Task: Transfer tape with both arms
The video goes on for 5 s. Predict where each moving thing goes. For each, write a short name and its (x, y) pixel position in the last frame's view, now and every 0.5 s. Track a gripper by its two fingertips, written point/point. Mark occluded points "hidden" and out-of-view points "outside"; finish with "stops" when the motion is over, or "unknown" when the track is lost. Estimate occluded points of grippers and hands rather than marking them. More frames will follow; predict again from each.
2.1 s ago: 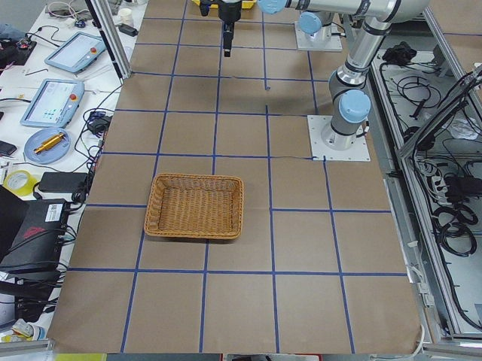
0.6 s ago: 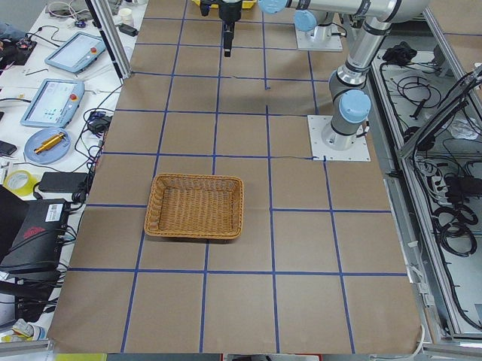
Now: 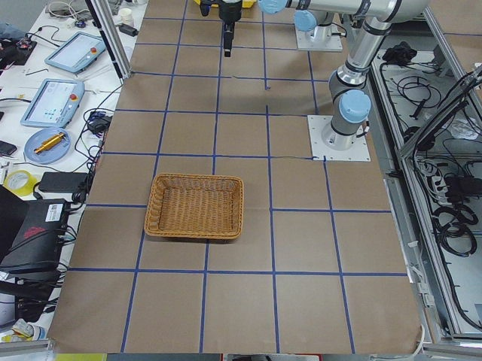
yellow tape roll: hidden hidden hidden (214, 38) (216, 67) (217, 70) (218, 72) stops
right gripper: (227, 57)/(227, 53) (227, 57)/(227, 53) (227, 57)/(227, 53) (227, 57)/(227, 53) (227, 57)/(227, 54) (227, 58)/(227, 55) (227, 59)/(227, 56) (227, 61)/(227, 57) (222, 67)/(223, 63) (218, 73)/(219, 69) (218, 78)/(218, 73)
left gripper: outside outside outside (212, 44)/(213, 40) (213, 71)/(214, 68) (212, 60)/(214, 56) (211, 48)/(213, 44) (210, 38)/(212, 34) outside outside outside

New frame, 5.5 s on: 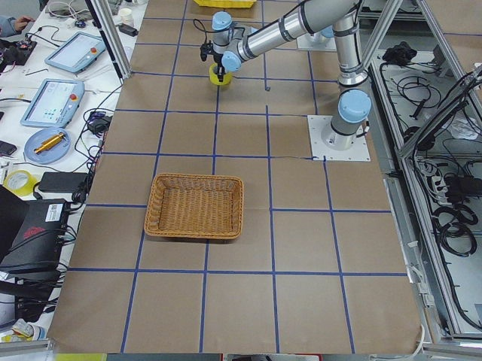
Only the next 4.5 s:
yellow tape roll: (220, 74) (212, 78) (200, 100) (198, 144) (196, 188) (196, 197) (195, 200) stops
right gripper: (221, 82)/(221, 77) (210, 85)/(211, 81) (196, 109)/(198, 105) (189, 156)/(192, 153) (183, 204)/(187, 200) (178, 183)/(182, 179) (173, 151)/(176, 146) (186, 108)/(188, 102) (220, 59)/(221, 55) (232, 53)/(232, 49)

